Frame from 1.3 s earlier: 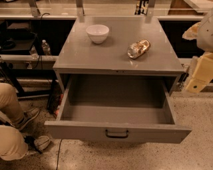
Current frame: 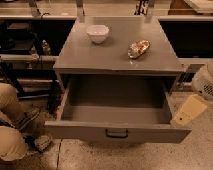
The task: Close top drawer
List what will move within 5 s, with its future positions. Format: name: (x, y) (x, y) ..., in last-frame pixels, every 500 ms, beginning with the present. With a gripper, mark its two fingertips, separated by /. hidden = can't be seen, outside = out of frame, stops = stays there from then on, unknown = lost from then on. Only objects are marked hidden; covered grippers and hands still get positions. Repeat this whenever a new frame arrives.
gray drawer with black handle: (117, 109) (117, 109) (117, 109) (117, 109) (117, 109) (117, 109) (117, 109) (117, 106) (117, 99) (117, 94) (117, 92)
robot gripper with yellow fingers: (176, 126)/(173, 122) (175, 126)/(172, 122) (169, 132)/(166, 128) (161, 140)/(158, 136) (161, 145)/(158, 141) (163, 143)/(160, 139) (162, 142)/(159, 137) (156, 136)/(153, 132) (150, 128)/(147, 123) (146, 121)/(144, 116) (145, 116)/(143, 112)

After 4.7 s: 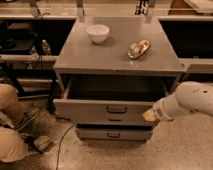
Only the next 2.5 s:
gray drawer with black handle: (117, 94) (117, 91) (117, 88) (116, 84) stops
robot gripper with yellow fingers: (146, 120)/(143, 115) (145, 115)/(143, 110) (142, 107)/(140, 103) (141, 103)/(139, 99) (144, 103)/(142, 99) (148, 105)/(146, 100)

